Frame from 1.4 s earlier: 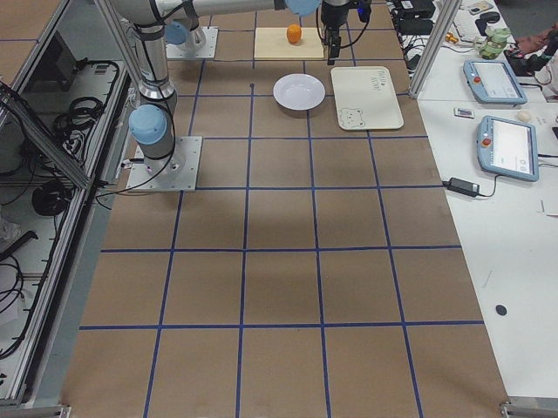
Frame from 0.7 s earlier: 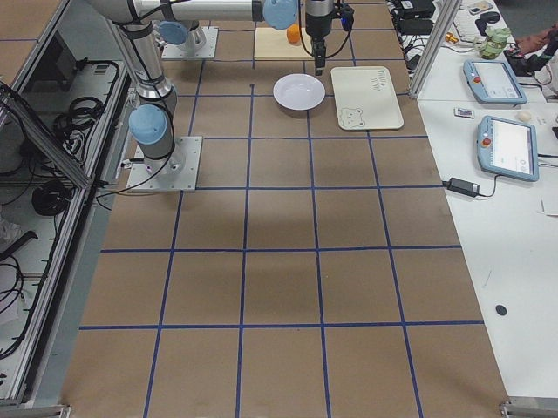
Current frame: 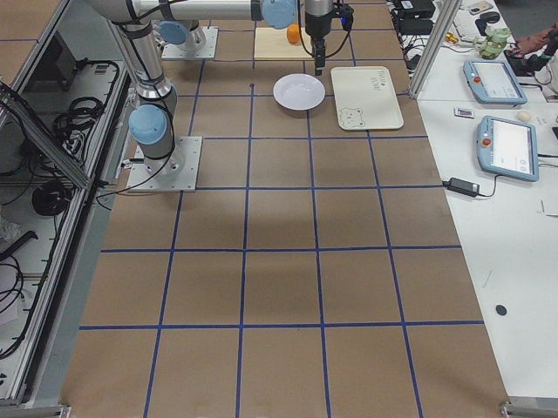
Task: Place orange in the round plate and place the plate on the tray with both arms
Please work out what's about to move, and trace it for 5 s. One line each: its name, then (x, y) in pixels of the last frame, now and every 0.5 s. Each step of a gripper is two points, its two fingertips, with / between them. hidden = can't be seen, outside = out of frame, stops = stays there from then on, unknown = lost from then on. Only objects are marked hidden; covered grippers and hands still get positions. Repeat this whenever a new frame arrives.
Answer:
orange: (294, 34) (294, 34) (294, 34) (294, 34) (294, 34) (294, 34) (294, 35) (296, 38) (297, 42) (298, 60) (298, 78)
robot's left gripper: outside outside outside (295, 6)/(294, 18) (292, 20)/(291, 32) (295, 24)/(293, 36) (297, 26)/(295, 35) (300, 22)/(301, 31) (298, 34)/(302, 43) (293, 58)/(303, 65) (295, 75)/(307, 80)

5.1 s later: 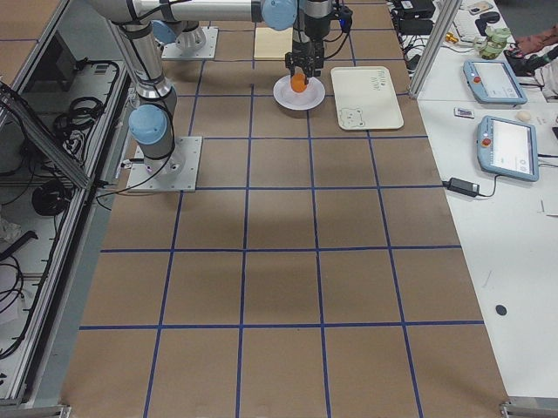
round white plate: (299, 91) (299, 91) (299, 91) (299, 91) (299, 91) (299, 91) (299, 91) (299, 91) (300, 91) (303, 89) (315, 85)
robot's left gripper: (294, 77)/(307, 82) (297, 72)/(313, 79) (306, 46)/(320, 53) outside/(312, 9) outside outside outside outside stops
robot's right gripper: (315, 59)/(317, 76) (314, 59)/(317, 76) (315, 59)/(317, 77) (323, 68)/(321, 89) (315, 85)/(312, 106) (310, 96)/(307, 116) (308, 96)/(303, 115) (304, 95)/(300, 113) (301, 102)/(300, 109) (303, 102)/(303, 104) (311, 98)/(310, 100)

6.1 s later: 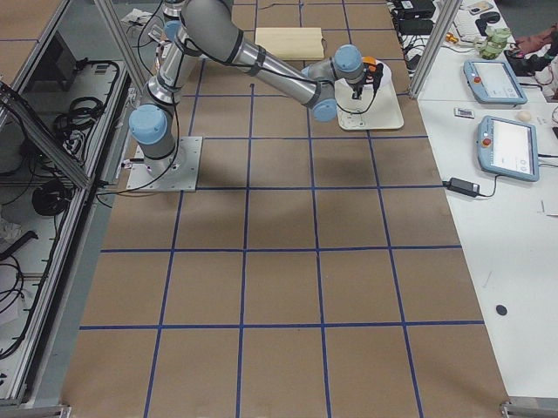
orange: (369, 66) (375, 78) (375, 81) (374, 84) stops
round white plate: (365, 74) (371, 86) (371, 89) (370, 91) stops
robot's right gripper: (364, 89)/(363, 91) (369, 100)/(369, 101) (372, 101)/(370, 107) (380, 91)/(375, 112) (379, 81)/(374, 102) (364, 69)/(360, 90) (336, 53)/(336, 72) (324, 53)/(327, 71) stops

